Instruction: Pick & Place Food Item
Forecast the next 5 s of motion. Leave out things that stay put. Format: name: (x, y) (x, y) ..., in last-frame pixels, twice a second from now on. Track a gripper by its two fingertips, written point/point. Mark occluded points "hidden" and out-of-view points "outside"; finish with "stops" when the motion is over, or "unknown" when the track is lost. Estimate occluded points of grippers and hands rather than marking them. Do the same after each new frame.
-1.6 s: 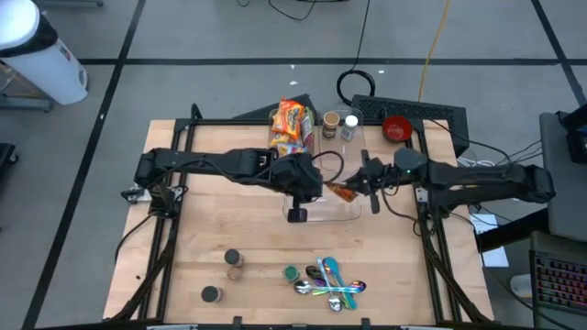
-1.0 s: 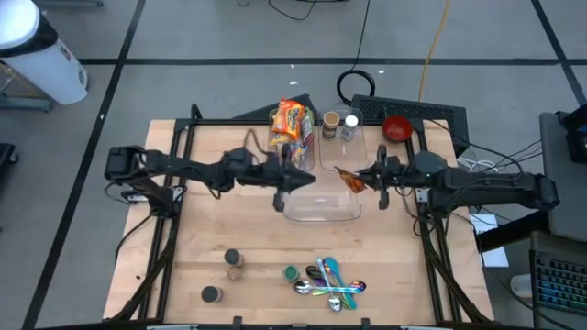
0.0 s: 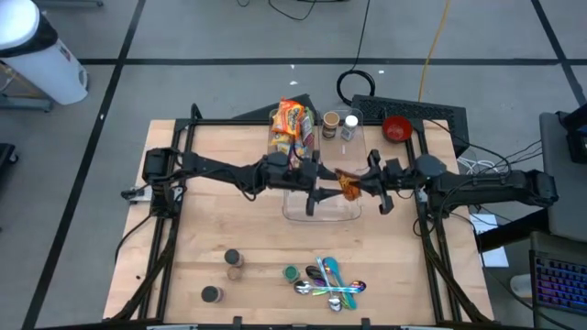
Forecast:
orange snack packet: (349, 184) (348, 187) (347, 189) (345, 189) (343, 188) (342, 186) (347, 162) (353, 142) (357, 138) (354, 141) (353, 142)
robot's left gripper: (344, 180)/(344, 192) (344, 184)/(344, 188) (343, 187)/(343, 187) (341, 187)/(341, 187) (340, 187)/(340, 187) (340, 186)/(340, 186) (334, 173)/(335, 182) (323, 161)/(324, 174) (319, 155)/(321, 167) stops
robot's right gripper: (350, 182)/(350, 182) (349, 186)/(349, 186) (350, 187)/(349, 185) (359, 180)/(359, 164) (344, 184)/(345, 171) (344, 181)/(344, 181) (348, 169)/(348, 169) (351, 135)/(351, 135) (357, 135)/(357, 135) (353, 138)/(353, 138) (353, 138)/(355, 134)

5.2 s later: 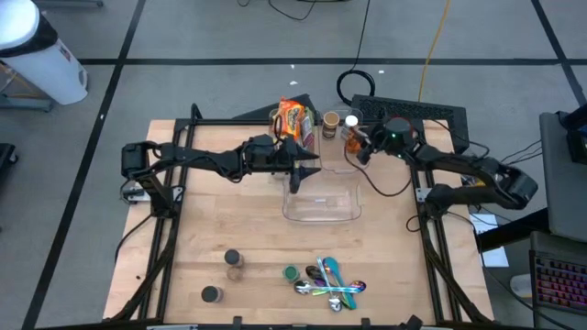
green-lidded spice jar: (291, 273) (291, 273) (291, 273) (291, 273) (293, 272) (299, 271) (304, 274) (309, 276) (312, 275) stops
robot's left gripper: (319, 157)/(321, 169) (298, 192)/(295, 207) (289, 252)/(284, 266) (280, 261)/(277, 275) (288, 263)/(285, 277) (297, 263)/(293, 277) (304, 266)/(299, 280) (305, 271)/(299, 284) (310, 270)/(301, 285) (318, 265)/(307, 281) (318, 264)/(307, 280)
robot's right gripper: (352, 136)/(358, 129) (355, 138)/(362, 128) (352, 152)/(356, 141) (349, 164)/(351, 152) (349, 165)/(351, 153) (349, 165)/(351, 154) (349, 167)/(350, 156) (348, 168)/(350, 156) (348, 170)/(350, 158) (348, 170)/(350, 158) (350, 198)/(347, 185)

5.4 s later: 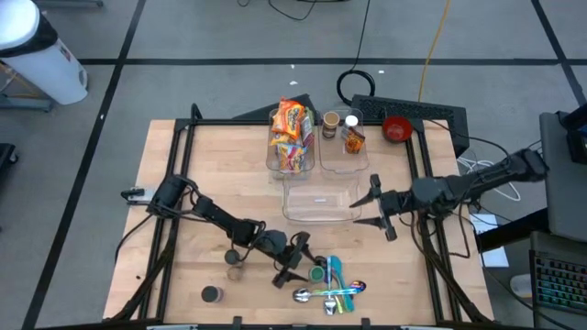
green-lidded spice jar: (316, 274) (316, 274) (316, 275) (316, 274) (316, 272) (315, 261) (312, 242) (312, 235) (318, 229) (325, 220) (329, 205)
robot's left gripper: (318, 264)/(309, 281) (320, 261)/(313, 280) (317, 262)/(312, 281) (322, 267)/(317, 286) (322, 268)/(318, 282) (320, 258)/(317, 273) (317, 231)/(316, 248) (317, 225)/(316, 241) (317, 224)/(316, 241) (294, 197)/(296, 227) (316, 193)/(321, 218)
robot's right gripper: (353, 221)/(350, 208) (355, 225)/(351, 211) (355, 224)/(351, 211) (355, 224)/(351, 210) (355, 224)/(351, 210) (355, 224)/(351, 210) (336, 232)/(332, 218) (320, 245)/(314, 219) (313, 243)/(309, 229) (328, 225)/(326, 212) (327, 216)/(326, 204)

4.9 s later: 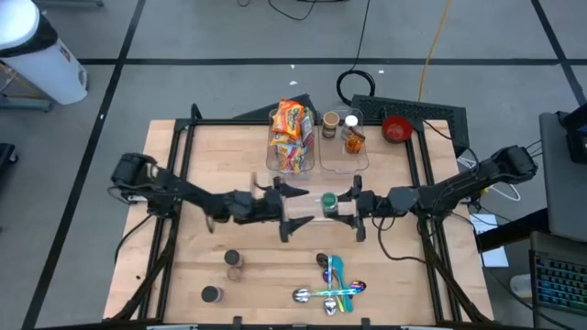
green-lidded spice jar: (329, 204) (327, 205) (328, 207) (328, 208) (325, 213) (324, 217) (324, 216) (326, 211) (332, 196) (338, 182) (337, 167)
robot's left gripper: (309, 192)/(313, 217) (335, 197)/(339, 221) (337, 201)/(338, 222) (338, 204)/(338, 223) (333, 209)/(333, 224) (332, 211)/(332, 225) (331, 211)/(331, 225) (331, 211)/(331, 225) (320, 198)/(321, 223) (298, 187)/(300, 204) (292, 175)/(296, 191)
robot's right gripper: (328, 215)/(327, 202) (326, 216)/(326, 203) (327, 219)/(326, 206) (327, 219)/(325, 207) (337, 225)/(336, 202) (339, 218)/(338, 191) (326, 230)/(322, 205) (324, 224)/(322, 211) (332, 221)/(330, 207) (340, 183)/(341, 170) (336, 137)/(341, 128)

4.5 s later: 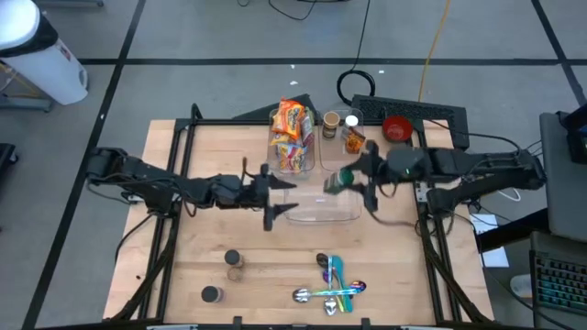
green-lidded spice jar: (338, 182) (337, 167) (335, 152) (333, 138) stops
black-lidded spice jar: (234, 258) (234, 258) (234, 258) (234, 258) (234, 258) (234, 258) (234, 258) (234, 258) (236, 258) (242, 257) (250, 255)
robot's left gripper: (298, 187)/(300, 204) (292, 175)/(296, 191) (291, 165)/(296, 181) (291, 165)/(296, 181) (291, 165)/(296, 181) (291, 168)/(295, 183) (276, 219)/(273, 236) (217, 239)/(224, 254) (218, 251)/(224, 265) (232, 247)/(236, 261) (242, 239)/(244, 254)
robot's right gripper: (340, 183)/(341, 170) (336, 137)/(341, 128) (327, 143)/(331, 135) (328, 140)/(333, 132) (328, 143)/(335, 131) (332, 141)/(338, 127) (342, 167)/(345, 151) (342, 171)/(345, 155) (341, 178)/(342, 161) stops

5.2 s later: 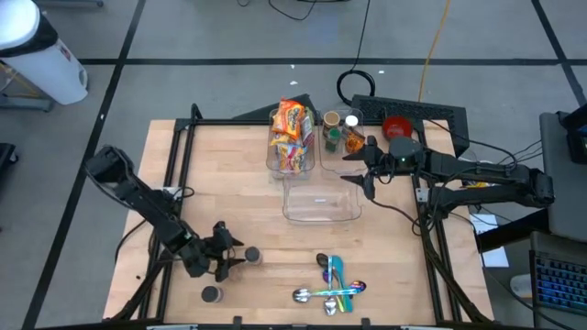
black-lidded spice jar: (253, 255) (254, 249) (255, 244) (270, 221) (295, 216) (310, 212) (311, 212) (315, 210) (325, 197) (337, 171) (349, 144)
small brown jar: (236, 274) (243, 276) (250, 279) stops
robot's left gripper: (244, 245)/(246, 261) (257, 250)/(257, 266) (266, 242)/(266, 252) (281, 220)/(282, 230) (309, 212)/(310, 222) (314, 212)/(315, 221) (314, 212)/(315, 221) (315, 210)/(316, 224) (310, 200)/(311, 224) (297, 182)/(302, 203) (295, 183)/(300, 203)
robot's right gripper: (341, 176)/(342, 160) (340, 176)/(342, 159) (340, 174)/(341, 157) (339, 177)/(340, 159) (332, 197)/(330, 178) (318, 222)/(313, 200) (310, 223)/(307, 204) (310, 220)/(308, 207) (331, 192)/(331, 179) (348, 147)/(353, 137) (350, 150)/(355, 141)

